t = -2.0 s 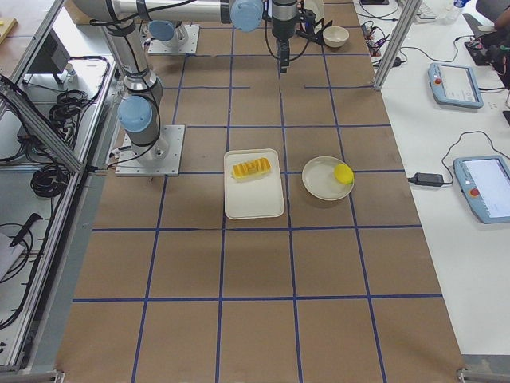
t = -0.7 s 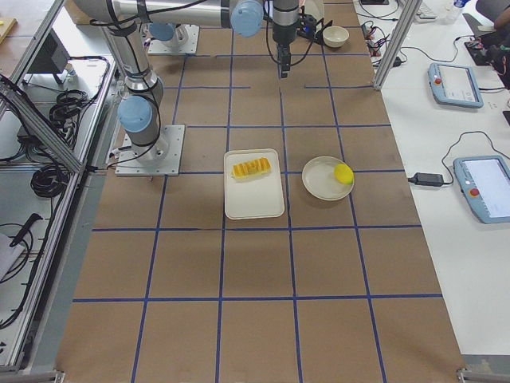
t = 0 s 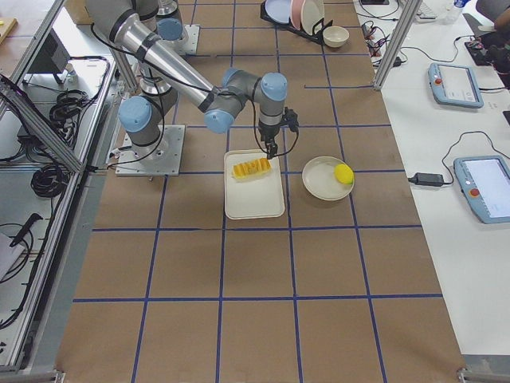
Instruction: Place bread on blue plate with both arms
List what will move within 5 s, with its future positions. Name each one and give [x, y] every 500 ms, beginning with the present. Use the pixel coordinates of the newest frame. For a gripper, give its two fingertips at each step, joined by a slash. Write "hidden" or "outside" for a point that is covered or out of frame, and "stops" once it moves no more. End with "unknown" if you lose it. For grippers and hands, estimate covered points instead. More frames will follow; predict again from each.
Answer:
yellow ridged bread: [251, 168] [251, 168] [251, 168] [251, 168] [251, 167] [259, 150] [266, 132] [267, 85] [267, 44] [264, 49] [262, 55]
blue plate: [278, 10] [278, 10] [278, 10] [278, 10] [278, 10] [278, 10] [278, 9] [276, 5] [274, 2] [267, 2] [261, 5]
robot's left gripper: outside outside outside outside outside outside/[283, 2] [283, 1]/[283, 2] outside outside outside outside
robot's right gripper: [264, 142]/[269, 159] [259, 155]/[265, 172] [258, 157]/[264, 174] [258, 161]/[262, 173] [259, 166]/[260, 168] [266, 155]/[267, 157] [279, 119]/[280, 121] [281, 61]/[281, 62] [277, 43]/[277, 45] [277, 48]/[277, 49] [271, 55]/[272, 57]

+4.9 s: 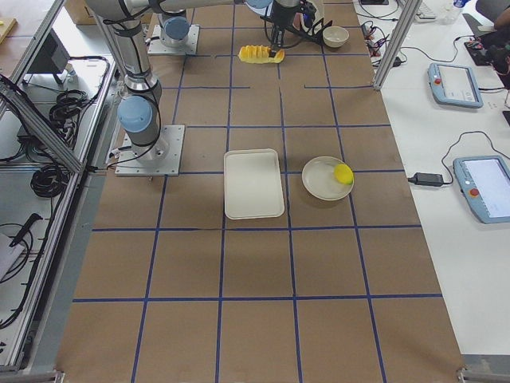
yellow ridged bread: [261, 54] [264, 57] [269, 63] [273, 68] [277, 73] [280, 77] [283, 77] [284, 76] [285, 76] [287, 82] [288, 85]
blue plate: [261, 3] [268, 22] [277, 50] [280, 62] [282, 75] [284, 85] stops
robot's left gripper: outside [272, 10]/[272, 10] [282, 37]/[282, 38] [287, 58]/[287, 59] [290, 66]/[290, 67] [293, 39]/[292, 45] outside/[277, 8] outside outside stops
robot's right gripper: [272, 55]/[272, 57] [272, 57]/[272, 59] [278, 63]/[278, 65] [285, 73]/[285, 74] [287, 76]/[287, 77] [290, 76]/[290, 77] [293, 75]/[293, 76] [291, 77]/[291, 78] [293, 74]/[293, 76] [294, 71]/[295, 76] [293, 66]/[296, 80]

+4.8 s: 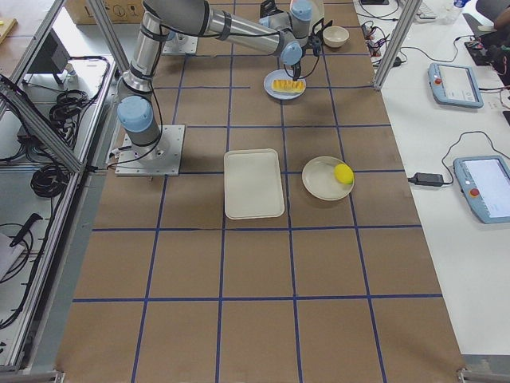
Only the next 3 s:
robot's right gripper: [293, 68]/[295, 80] [302, 64]/[306, 77] [315, 58]/[319, 72] [304, 49]/[311, 63] [277, 49]/[282, 64] [263, 48]/[267, 64] [261, 49]/[265, 64]

